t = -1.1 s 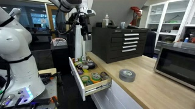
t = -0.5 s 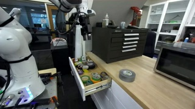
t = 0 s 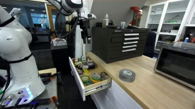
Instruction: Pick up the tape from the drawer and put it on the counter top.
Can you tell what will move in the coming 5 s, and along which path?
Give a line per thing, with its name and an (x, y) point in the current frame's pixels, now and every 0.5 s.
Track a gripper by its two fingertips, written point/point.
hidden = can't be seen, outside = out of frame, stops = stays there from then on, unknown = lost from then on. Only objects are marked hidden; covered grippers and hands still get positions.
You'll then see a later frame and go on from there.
gripper: (90, 43)/(85, 44) (92, 54)/(88, 52) (94, 59)/(89, 56) (95, 58)/(90, 56) (94, 62)/(89, 59) (96, 67)/(90, 64) (96, 70)/(90, 68) (94, 75)/(88, 72) (94, 77)/(88, 73) (95, 78)/(89, 75) (94, 78)/(92, 76)

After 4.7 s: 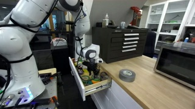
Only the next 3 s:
green tape roll: (96, 77) (97, 75) (98, 73) (103, 70) (107, 66) (111, 65) (112, 68)
gripper: (95, 78)/(90, 75) (94, 77)/(93, 77) (96, 72)/(95, 72) (100, 62)/(99, 62) (104, 61)/(104, 61) (108, 64)/(108, 64) (111, 66)/(108, 66)

